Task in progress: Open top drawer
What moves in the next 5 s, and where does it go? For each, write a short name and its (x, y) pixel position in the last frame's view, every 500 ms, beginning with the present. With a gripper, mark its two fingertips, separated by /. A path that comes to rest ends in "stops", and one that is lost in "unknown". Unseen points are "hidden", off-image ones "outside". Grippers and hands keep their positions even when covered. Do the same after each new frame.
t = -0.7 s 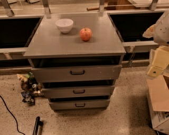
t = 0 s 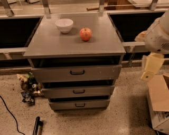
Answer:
grey drawer with black handle: (76, 62) (76, 62) (76, 62) (76, 62) (76, 62) (76, 62) (76, 62) (76, 62) (76, 62) (76, 65) (76, 72)
robot gripper with yellow fingers: (135, 40)/(143, 80) (123, 50)/(132, 87) (110, 61)/(122, 94) (108, 62)/(119, 94) (104, 65)/(114, 95) (101, 65)/(108, 93) (100, 62)/(105, 89) (99, 61)/(103, 86) (97, 63)/(100, 84) (98, 68)/(99, 83) (98, 78)/(100, 85)

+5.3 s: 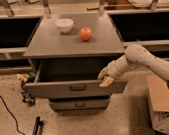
grey drawer with black handle: (76, 73) (76, 72) (76, 72) (76, 71) (76, 71) (76, 72) (76, 73) (76, 80) (76, 83) stops
robot gripper with yellow fingers: (98, 79)/(100, 86) (98, 78)/(100, 85) (98, 77)/(99, 84) (96, 70)/(102, 90) (96, 70)/(103, 94) (96, 75)/(104, 97) (96, 79)/(104, 100) (99, 88)/(103, 98) (102, 93)/(104, 100) (101, 92)/(104, 101) (100, 90)/(105, 103)

